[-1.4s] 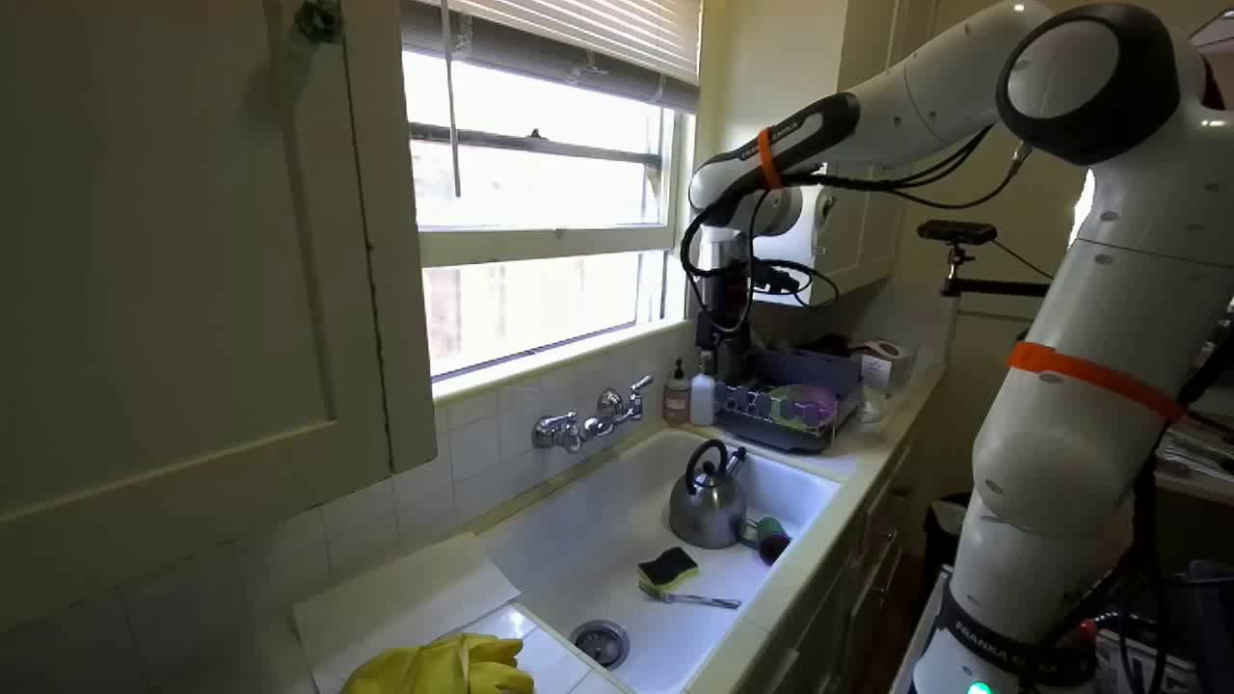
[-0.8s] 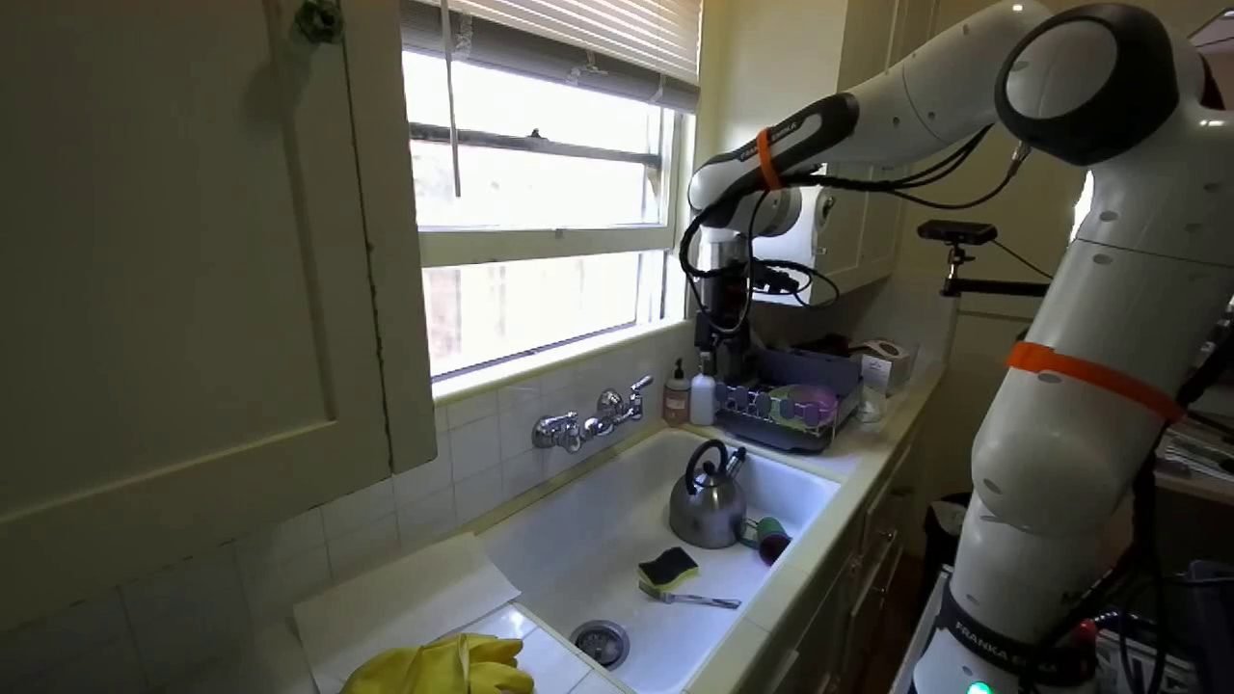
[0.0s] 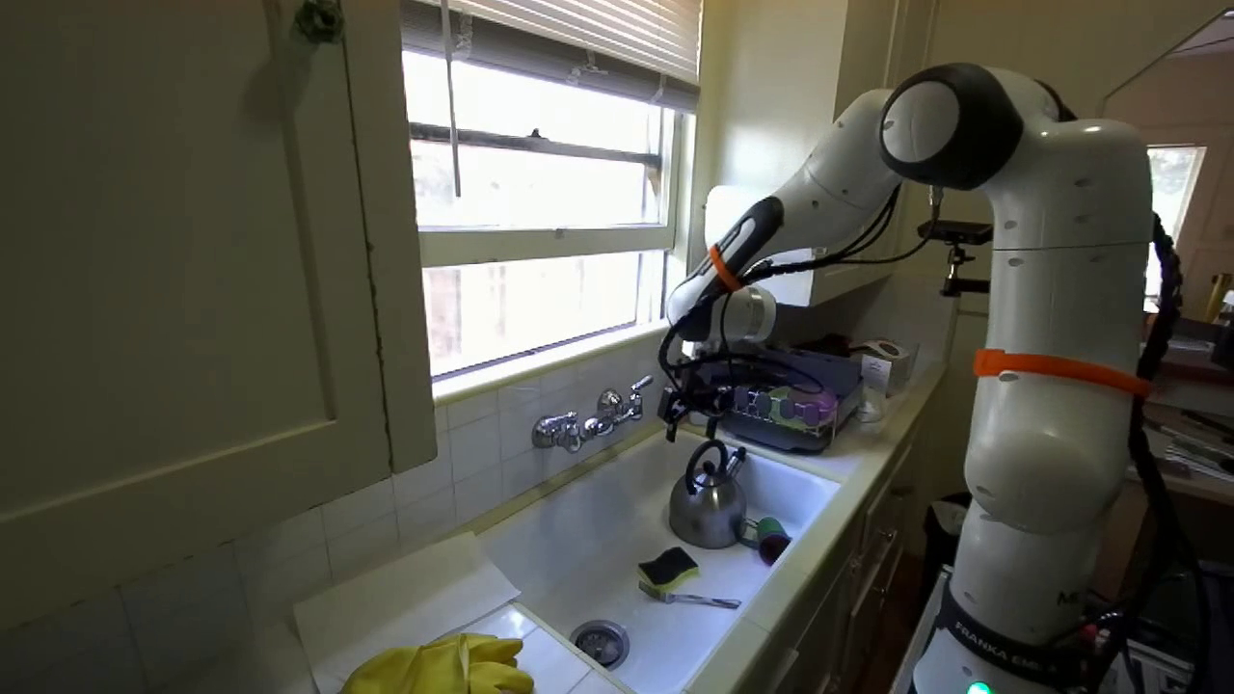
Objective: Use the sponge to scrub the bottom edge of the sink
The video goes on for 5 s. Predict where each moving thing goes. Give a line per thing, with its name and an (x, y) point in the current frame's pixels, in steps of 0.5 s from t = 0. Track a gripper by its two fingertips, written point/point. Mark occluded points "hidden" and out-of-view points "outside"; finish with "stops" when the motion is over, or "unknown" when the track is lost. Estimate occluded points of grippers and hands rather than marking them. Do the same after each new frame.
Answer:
yellow and dark green sponge: (667, 569) (667, 569) (667, 569) (667, 569) (667, 569) (667, 569) (665, 563) (660, 548) (656, 534) (672, 528) (706, 529)
gripper: (708, 436)/(672, 440) (721, 473)/(684, 476) (720, 471)/(682, 474) (700, 498)/(662, 501) (686, 527)/(649, 532) (683, 549)/(647, 554) (678, 558)/(650, 562) (668, 552)/(659, 553) (653, 527)/(648, 528) (666, 515)/(663, 517) (691, 522)/(690, 525)

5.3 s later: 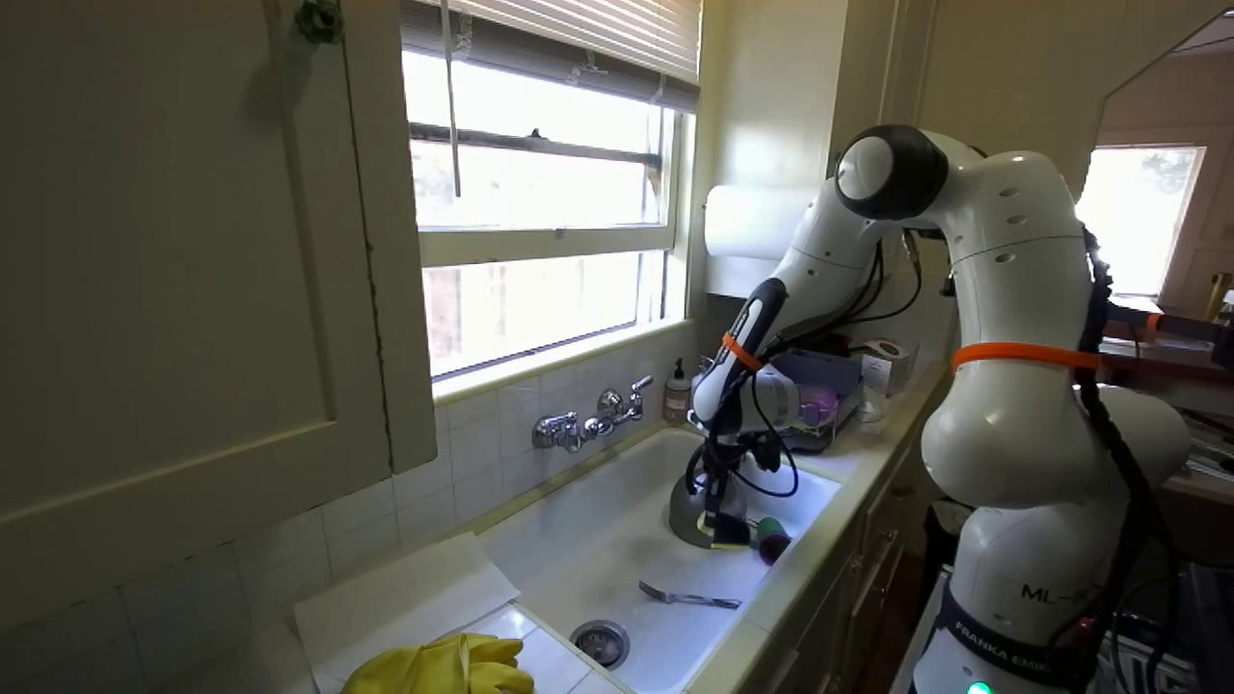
yellow and dark green sponge: (725, 530) (750, 538) (774, 545) (772, 555) (761, 566) (750, 568) (740, 567) (746, 577) (748, 588) (744, 592) (737, 597)
gripper: (714, 523)/(713, 526) (749, 523)/(750, 527) (764, 537)/(766, 540) (752, 550)/(754, 554) (742, 563)/(744, 567) (724, 565)/(725, 568) (722, 562)/(723, 565) (727, 575)/(729, 579) (727, 584)/(729, 588) (727, 590)/(728, 594) (719, 599)/(721, 604)

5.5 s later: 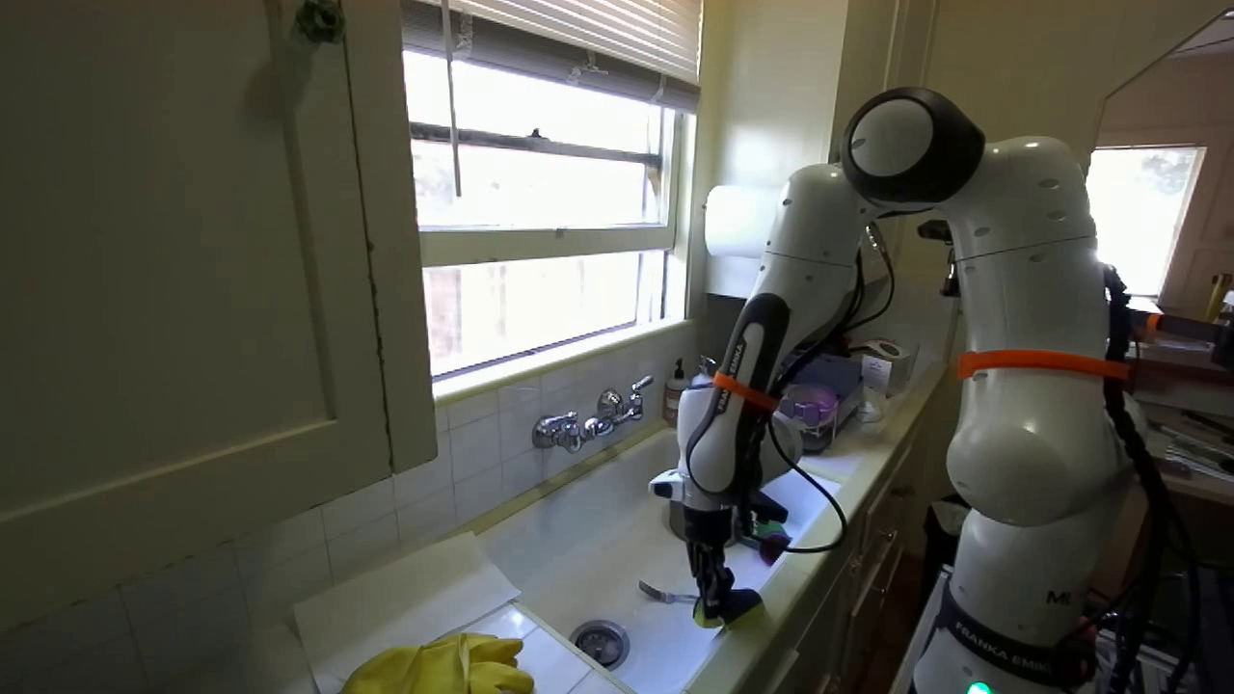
yellow and dark green sponge: (727, 609) (726, 613) (725, 617) (752, 600) (774, 581) (793, 563) (810, 552) (826, 542) (827, 543) (801, 559) (781, 578)
gripper: (708, 611)/(711, 615) (699, 620)/(702, 625) (703, 621)/(707, 625) (732, 602)/(734, 606) (757, 573)/(758, 577) (775, 559)/(776, 563) (790, 547)/(790, 551) (809, 537)/(809, 540) (813, 538)/(812, 541) (784, 553)/(784, 557) (757, 580)/(758, 584)

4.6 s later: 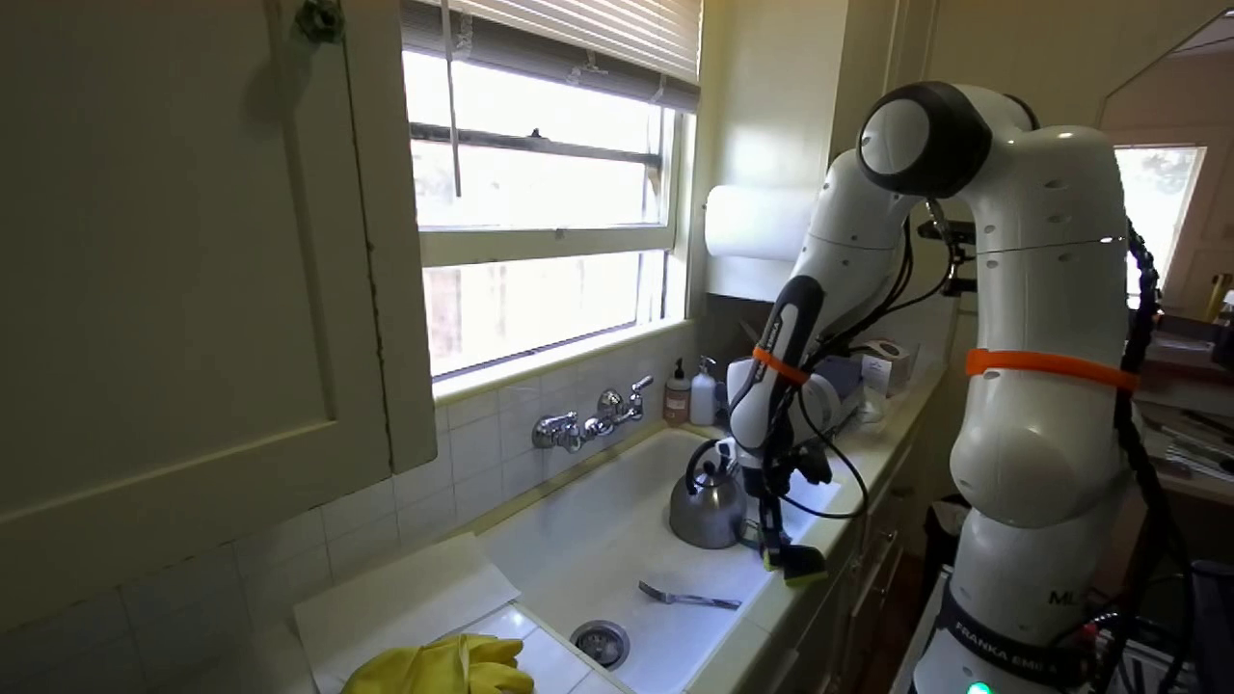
yellow and dark green sponge: (794, 563) (777, 582) (761, 598) (742, 615) (724, 632) (742, 613) (765, 588) (788, 564) (811, 539) (820, 523) (822, 517)
gripper: (776, 559)/(776, 563) (753, 584)/(755, 588) (738, 601)/(741, 605) (719, 622)/(723, 626) (700, 640)/(705, 644) (714, 629)/(718, 633) (745, 594)/(748, 597) (771, 564)/(773, 567) (793, 540)/(795, 543) (805, 525)/(806, 528) (812, 514)/(812, 517)

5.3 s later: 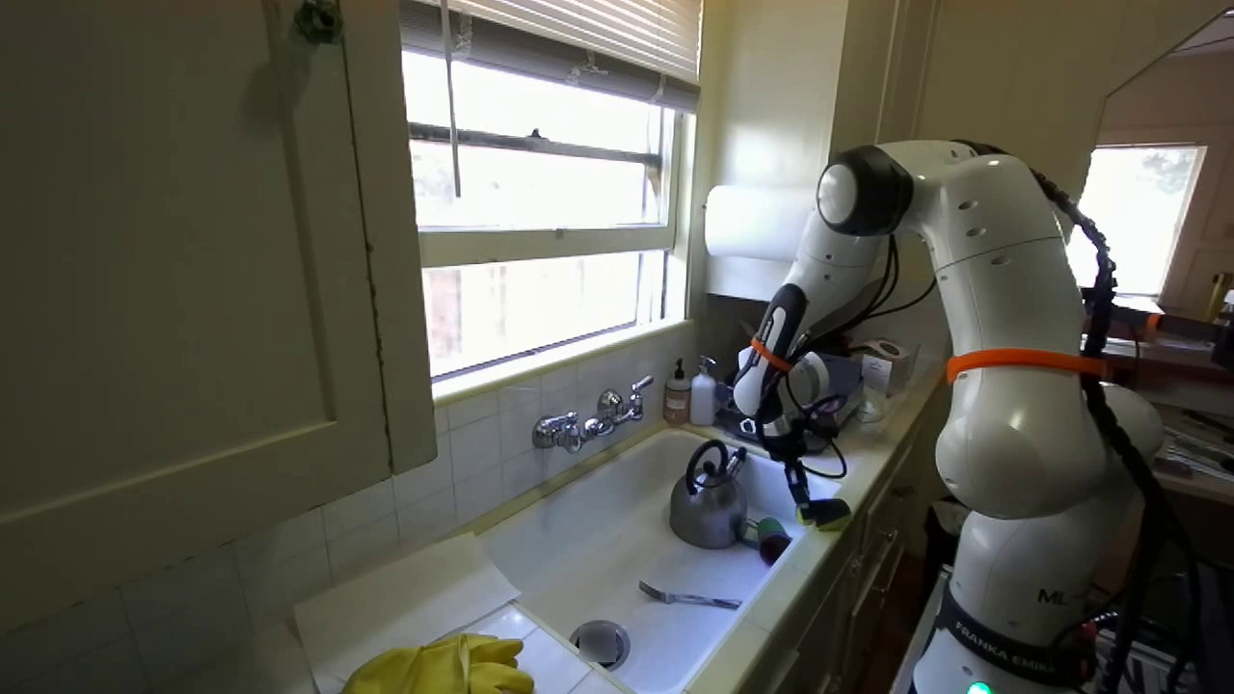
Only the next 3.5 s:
yellow and dark green sponge: (823, 515) (801, 533) (779, 544) (743, 537) (718, 539) (701, 546) (695, 576) (694, 580)
gripper: (809, 514)/(810, 517) (786, 535)/(787, 537) (765, 547)/(766, 549) (731, 537)/(730, 540) (706, 519)/(704, 522) (694, 517)/(687, 522) (691, 513)/(670, 528) (697, 517)/(673, 533)

